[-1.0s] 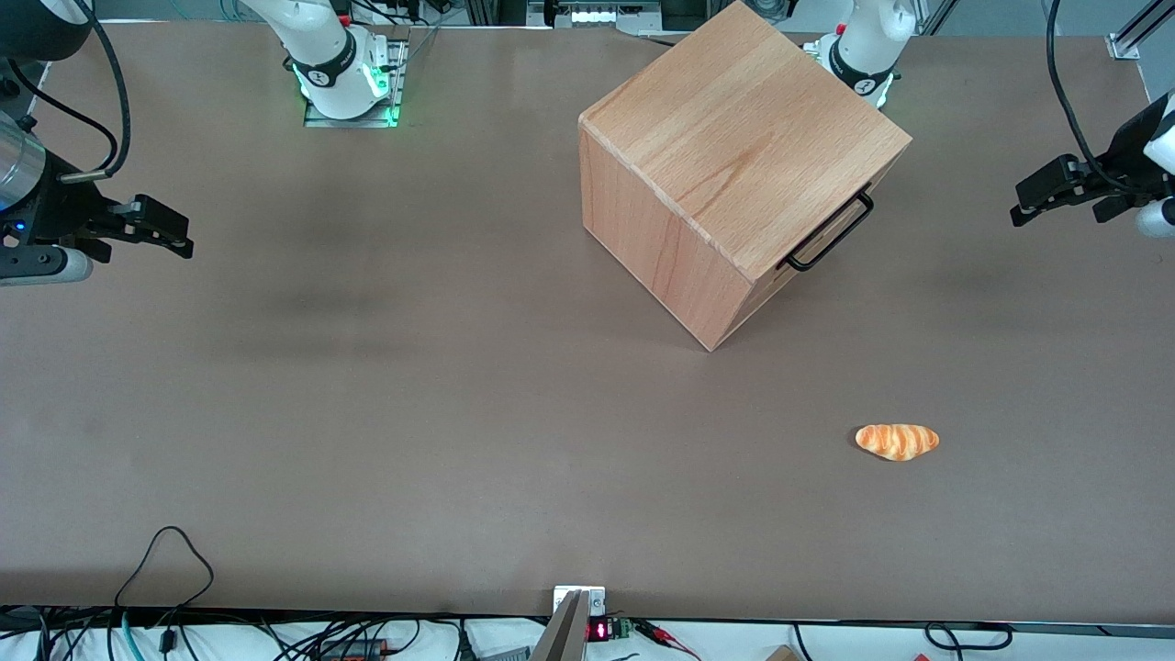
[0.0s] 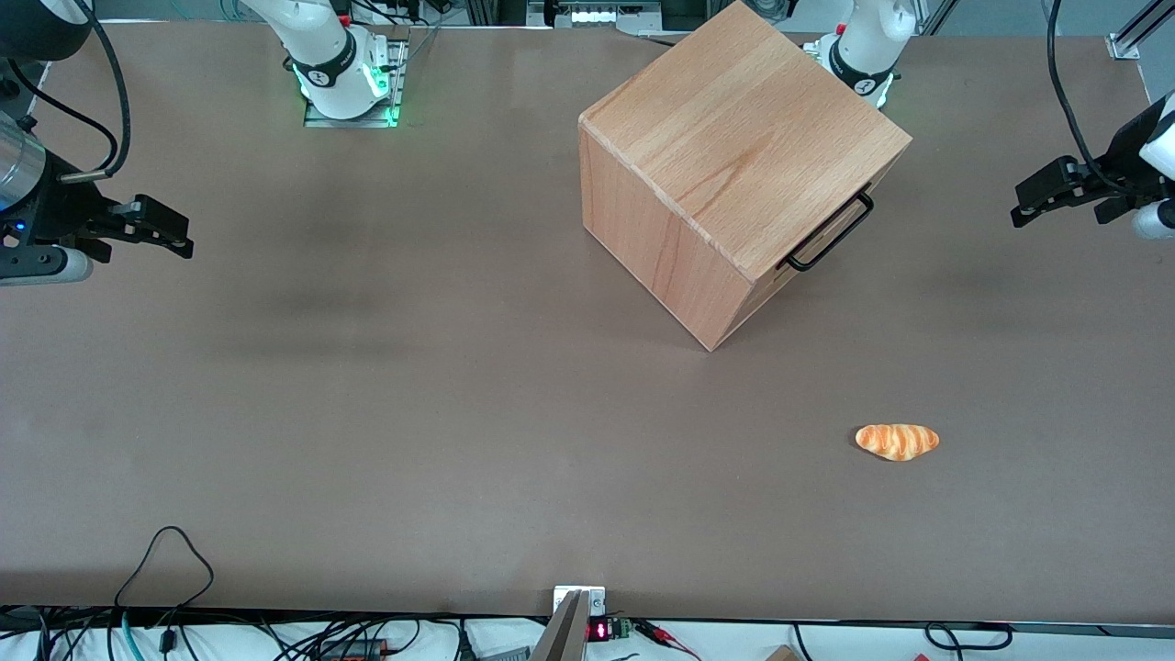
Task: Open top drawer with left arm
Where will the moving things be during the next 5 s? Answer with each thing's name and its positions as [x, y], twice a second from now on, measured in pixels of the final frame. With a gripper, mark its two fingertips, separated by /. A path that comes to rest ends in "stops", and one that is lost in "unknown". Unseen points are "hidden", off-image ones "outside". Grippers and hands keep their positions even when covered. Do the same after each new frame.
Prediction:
wooden top drawer with black handle: [755, 187] [755, 187] [755, 187] [755, 187] [755, 187] [755, 187] [755, 187] [755, 187] [755, 187] [772, 202] [828, 249]
gripper: [1017, 218]/[1095, 215] [994, 218]/[1070, 225] [925, 222]/[987, 245] [867, 225]/[921, 253] [850, 229]/[898, 262] [840, 230]/[884, 265] [834, 235]/[876, 270] [825, 240]/[866, 275] [821, 243]/[861, 280] [825, 250]/[864, 289] [894, 308]/[943, 339]

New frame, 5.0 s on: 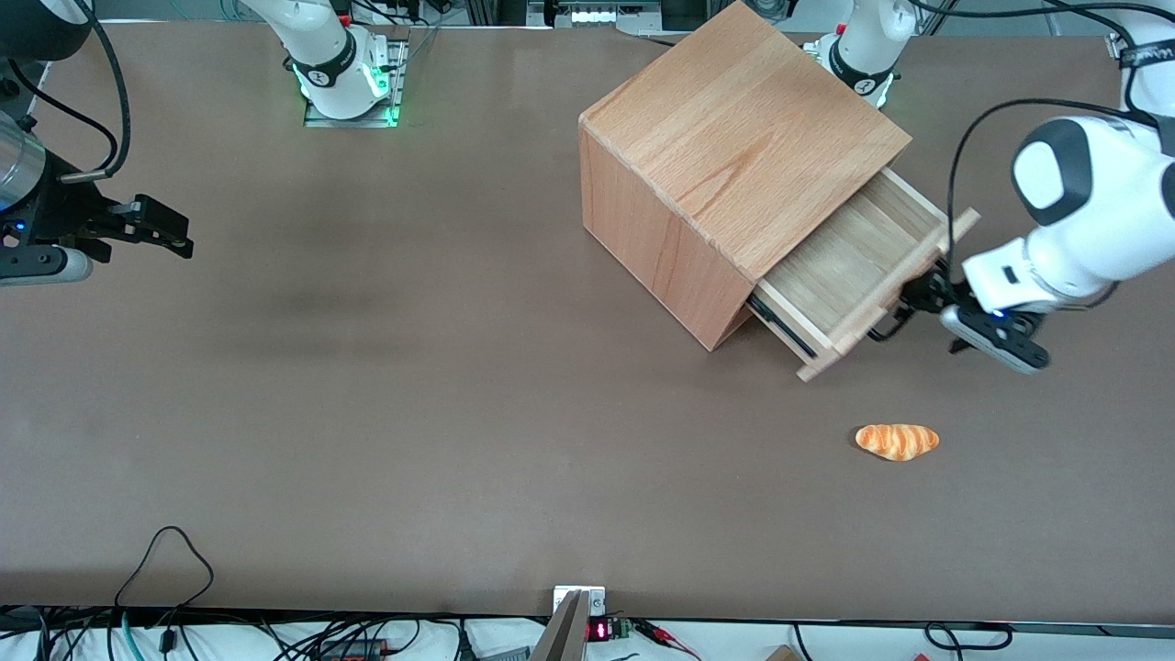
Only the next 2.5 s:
wooden top drawer with black handle: [834, 253] [872, 285] stops
gripper: [901, 315]/[951, 345] [946, 347]/[1003, 374] [948, 341]/[1005, 367] [982, 314]/[1045, 342] [1030, 235]/[1102, 252] [1048, 209]/[1123, 220]

